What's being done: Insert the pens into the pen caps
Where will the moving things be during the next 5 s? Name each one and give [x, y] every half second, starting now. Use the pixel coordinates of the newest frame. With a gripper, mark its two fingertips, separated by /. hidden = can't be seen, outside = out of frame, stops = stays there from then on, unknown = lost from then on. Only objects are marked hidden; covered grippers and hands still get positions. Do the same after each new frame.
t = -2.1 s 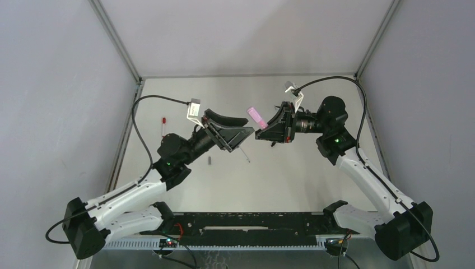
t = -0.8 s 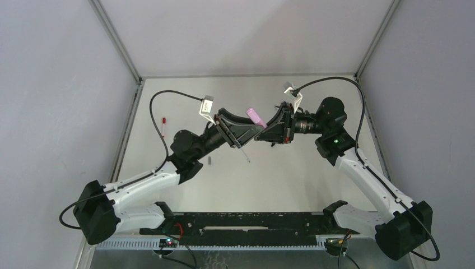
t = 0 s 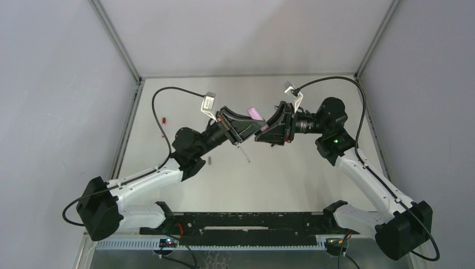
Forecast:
pink highlighter: [260, 121] [234, 123] [200, 136] [175, 140] [169, 128] [169, 122] stops
robot's left gripper: [263, 120]/[264, 122] [242, 116]/[243, 117] [193, 136]/[195, 135] [173, 137]/[176, 136] [170, 125]/[173, 125] [167, 119]/[173, 120] [168, 107]/[174, 107] [163, 123]/[179, 121] [176, 142]/[190, 140] [181, 143]/[195, 143] [179, 145]/[194, 145]
robot's right gripper: [256, 138]/[255, 133] [257, 142]/[258, 130] [271, 145]/[274, 135] [283, 146]/[289, 138] [291, 142]/[298, 135] [292, 140]/[299, 133] [291, 141]/[298, 134] [291, 144]/[298, 136] [298, 143]/[307, 135] [302, 141]/[312, 134] [304, 116]/[309, 112]

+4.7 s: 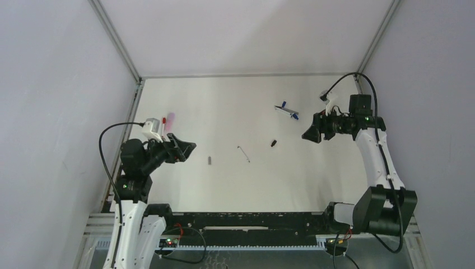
thin white pen: [286, 111] [286, 111] [286, 111] [286, 111] [286, 111] [285, 111] [284, 112] [282, 113] [280, 114] [278, 116] [276, 117]
thin white pen: [283, 112] [283, 112] [283, 112] [283, 112] [283, 112] [283, 113] [283, 114] [281, 116] [280, 117] [277, 119] [274, 122]
blue pen cap: [295, 117] [295, 117] [295, 117] [295, 117] [295, 117] [295, 117] [295, 117] [294, 118] [293, 119] [289, 123] [289, 124]
robot's right gripper: [303, 136]/[312, 131] [297, 103]/[300, 101] [288, 107]/[291, 105] [291, 110]/[294, 108] [290, 111]/[293, 109] [290, 110]/[293, 108] [288, 111]/[291, 110] [287, 114]/[289, 113] [286, 115]/[287, 113] [283, 118]/[283, 117] [283, 115]/[284, 114]

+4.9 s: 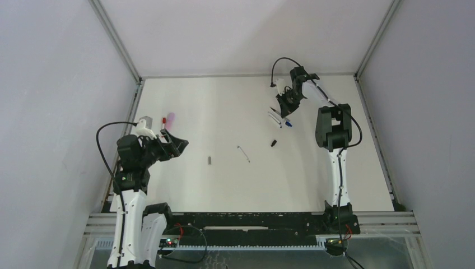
grey pen with black tip: [280, 114] [280, 110] [282, 109] [282, 114] [278, 128] [272, 139] [268, 143] [265, 142] stops
robot's left gripper: [173, 145]/[187, 141] [173, 145]/[187, 141] [173, 144]/[186, 141] [183, 142]/[194, 141] [228, 145]/[235, 152] [250, 130]/[258, 134] [267, 132]/[269, 133] [268, 133]/[268, 133] [263, 130]/[263, 130] stops
robot's right gripper: [283, 116]/[283, 116] [283, 111]/[284, 111] [284, 110]/[284, 109] [284, 118]/[284, 118] [279, 133]/[279, 133] [274, 146]/[274, 146] [271, 148]/[271, 147] [270, 150]/[269, 147] [265, 156]/[264, 150] [261, 149]/[261, 147] [259, 150]/[259, 150]

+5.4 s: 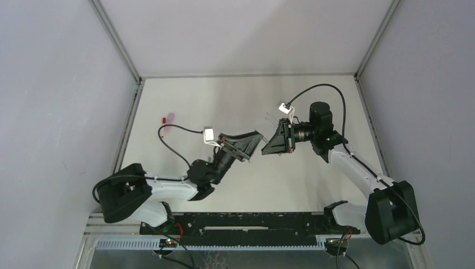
grey pen with black tip: [268, 143] [277, 137] [278, 136] [279, 136] [279, 136] [279, 136] [280, 136] [280, 136] [281, 138] stops
grey pen cap: [209, 161] hidden [209, 161] [209, 161] [209, 161] [209, 161] [211, 161] [225, 152] [240, 138] [251, 128] [258, 123]
robot's left gripper: [256, 132]/[260, 135] [217, 143]/[229, 145] [199, 156]/[216, 152] [203, 154]/[212, 153] [207, 159]/[213, 159] [210, 159]/[213, 159] [213, 159]/[213, 159] [220, 151]/[220, 151] [241, 135]/[241, 135] [246, 120]/[246, 120] [252, 118]/[252, 118]
robot's right gripper: [262, 151]/[262, 151] [272, 146]/[272, 145] [274, 145]/[274, 145] [275, 145]/[275, 145] [275, 145]/[275, 145] [275, 145]/[275, 145] [276, 145]/[276, 145] [276, 146]/[276, 145] [276, 148]/[276, 147] stops

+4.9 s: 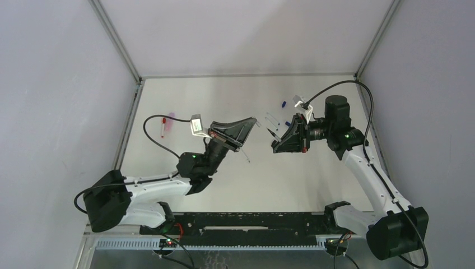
grey pen cap: [258, 123] [260, 122] [261, 123] [262, 124] [263, 124] [264, 125] [266, 124] [268, 124] [268, 125] [268, 126] [269, 130]
robot's left gripper: [253, 119]/[253, 119] [255, 118]/[255, 118] [256, 119]/[256, 119] [257, 119]/[257, 119] [258, 120]/[258, 120] [259, 121]/[259, 121] [263, 124]/[263, 124] [265, 121]/[265, 121] [265, 121]/[265, 121] [265, 127]/[267, 129] [251, 128]/[255, 133]

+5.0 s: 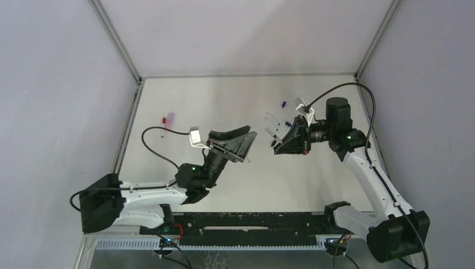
robot's left gripper: [248, 127]/[253, 132] [252, 121]/[259, 126] [265, 127]/[269, 130] [268, 129]/[271, 130] [270, 129]/[270, 129] [274, 128]/[274, 128] [278, 122]/[279, 122] [265, 139]/[271, 144] [250, 143]/[257, 155] [265, 136]/[270, 141] [270, 134]/[273, 136]

